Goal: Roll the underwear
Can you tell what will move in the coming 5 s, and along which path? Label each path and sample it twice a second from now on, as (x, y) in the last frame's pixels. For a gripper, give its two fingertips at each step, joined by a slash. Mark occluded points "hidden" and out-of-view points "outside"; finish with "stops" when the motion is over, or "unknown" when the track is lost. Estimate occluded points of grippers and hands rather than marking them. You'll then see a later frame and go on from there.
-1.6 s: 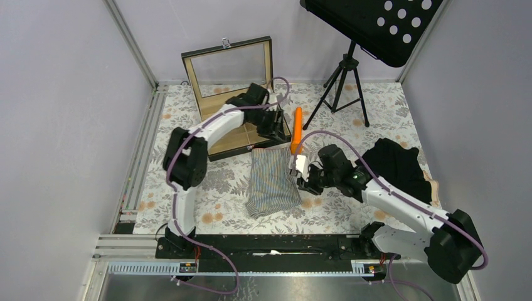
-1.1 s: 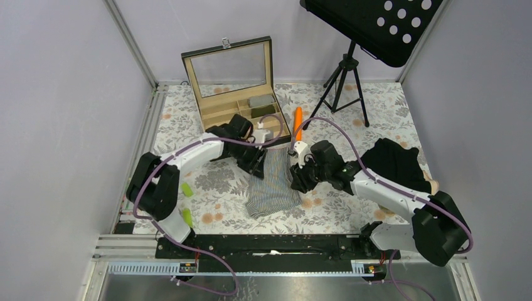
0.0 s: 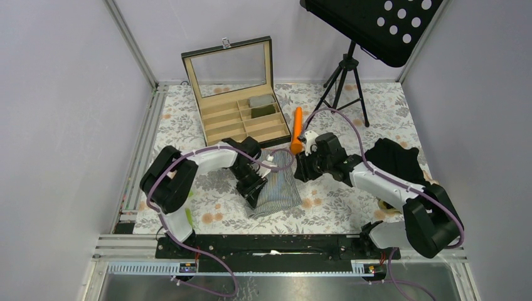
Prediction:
grey striped underwear: (272, 182) (272, 182) (272, 182) (270, 184) (269, 185) (267, 189) stops
robot's left gripper: (253, 206)/(255, 208) (263, 178)/(266, 182) (259, 171)/(265, 173) (258, 171)/(263, 173) (236, 156)/(244, 157) (237, 161)/(244, 161) (251, 158)/(254, 158) (250, 161)/(253, 161) (245, 167)/(249, 167) (243, 160)/(248, 161) (252, 171)/(256, 171)
robot's right gripper: (295, 176)/(301, 172) (285, 162)/(292, 158) (284, 162)/(290, 161) (287, 161)/(292, 160) (282, 165)/(283, 165) (282, 169)/(289, 165) (277, 160)/(278, 159) (281, 156)/(281, 156) (279, 157)/(279, 156) (275, 156)/(279, 154) (281, 177)/(282, 174)

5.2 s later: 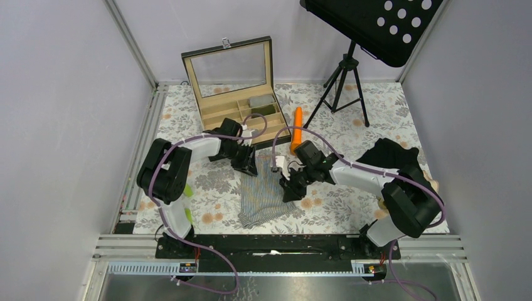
grey striped underwear: (265, 190) (265, 190) (265, 190) (265, 190) (265, 190) (267, 190) (268, 190) (269, 201) (268, 207) (268, 208) (268, 197)
robot's left gripper: (253, 174)/(257, 174) (254, 169)/(258, 170) (255, 163)/(260, 164) (270, 150)/(276, 151) (273, 143)/(280, 145) (267, 158)/(275, 161) (281, 163)/(289, 168) (298, 191)/(301, 200) (268, 176)/(271, 183) (253, 198)/(253, 203) (256, 173)/(254, 180)
robot's right gripper: (284, 200)/(284, 198) (291, 199)/(291, 197) (296, 186)/(296, 185) (303, 158)/(305, 157) (307, 161)/(312, 158) (316, 153)/(322, 150) (320, 148)/(327, 145) (328, 132)/(335, 130) (296, 157)/(298, 156) (279, 180)/(279, 180) (292, 173)/(292, 173)

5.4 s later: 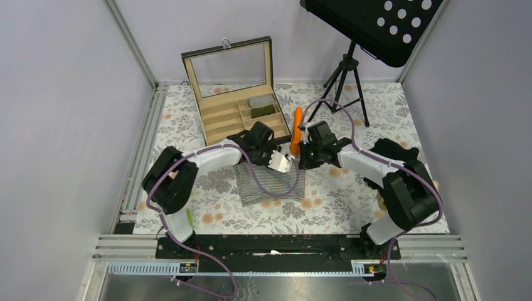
robot's left gripper: (266, 150)/(264, 158) (253, 160)/(261, 173) (242, 169)/(254, 179) (239, 165)/(250, 177) (238, 166)/(247, 179) (237, 168)/(245, 182) (234, 170)/(242, 185) (236, 171)/(243, 187) (247, 194)/(246, 210) (248, 198)/(246, 209) (248, 198)/(247, 203)
robot's right gripper: (300, 167)/(300, 167) (304, 185)/(305, 179) (300, 201)/(299, 195) (300, 205)/(299, 199) (299, 201)/(298, 196) (300, 203)/(299, 196) (297, 199)/(297, 194) (297, 200)/(296, 193) (295, 195)/(295, 195) stops

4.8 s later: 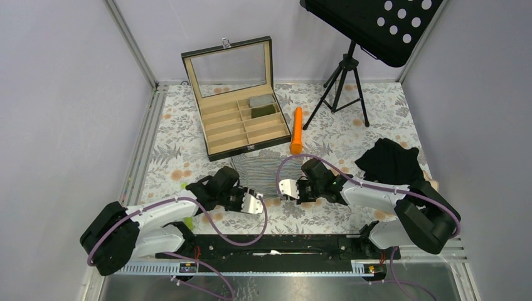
grey striped underwear: (268, 175) (271, 174) (275, 178) (278, 182) (281, 179) (281, 175) (280, 172) (280, 172) (279, 178) (279, 184) (288, 188)
robot's left gripper: (247, 199)/(246, 205) (246, 199)/(246, 200) (257, 183)/(257, 183) (257, 184)/(257, 185) (262, 168)/(262, 168) (260, 159)/(261, 160) (260, 154)/(261, 155) (257, 145)/(262, 150) (260, 155)/(265, 160) (262, 165)/(267, 170) (280, 164)/(283, 171)
robot's right gripper: (295, 195)/(295, 195) (299, 199)/(299, 199) (302, 197)/(302, 197) (312, 197)/(312, 197) (313, 184)/(314, 184) (313, 172)/(313, 172) (312, 172)/(312, 172) (310, 174)/(311, 173) (304, 195)/(306, 194) (318, 186)/(321, 183) (321, 179)/(326, 168)

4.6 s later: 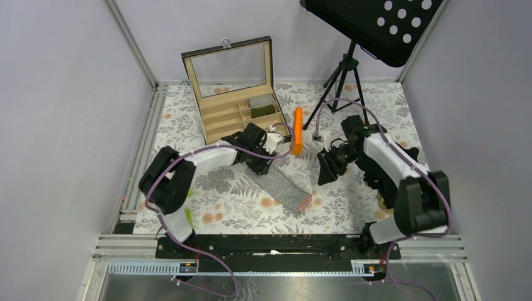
grey striped underwear: (279, 185) (291, 189) (290, 187) (288, 184) (287, 184) (285, 183) (285, 182) (286, 182) (286, 179) (287, 175) (291, 175)
robot's left gripper: (262, 167)/(267, 172) (284, 164)/(287, 171) (287, 141)/(293, 152) (252, 146)/(266, 158) (247, 148)/(259, 161) (257, 178)/(258, 197) (284, 197)/(282, 215) (290, 204)/(288, 221) (292, 207)/(292, 211) (291, 199)/(291, 201) (293, 190)/(293, 190)
robot's right gripper: (318, 184)/(322, 179) (322, 184)/(326, 173) (315, 208)/(311, 197) (313, 216)/(307, 205) (305, 211)/(304, 211) (294, 210)/(294, 210) (293, 208)/(293, 208) (294, 208)/(294, 208) (294, 208)/(294, 208) (302, 167)/(303, 164) (317, 178)/(318, 173)

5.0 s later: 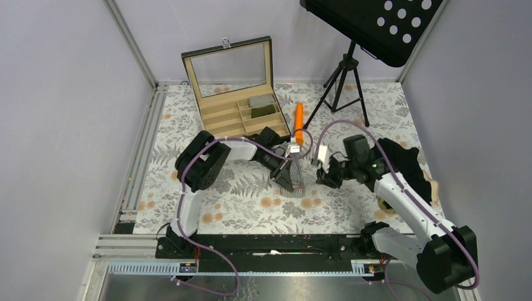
robot's left gripper: (292, 189)/(292, 190) (292, 190)/(292, 190) (292, 190)/(292, 190) (278, 173)/(282, 177) (249, 158)/(256, 170) (287, 181)/(286, 194) (292, 184)/(291, 192) (292, 189)/(292, 191) (290, 193)/(290, 195) stops
robot's right gripper: (316, 181)/(317, 178) (298, 198)/(296, 189) (297, 199)/(294, 189) (291, 193)/(290, 191) (293, 189)/(293, 188) (295, 191)/(295, 190) (295, 191)/(295, 190) (295, 190)/(295, 189) (293, 172)/(294, 171) (295, 174)/(295, 173) (296, 154)/(298, 153)

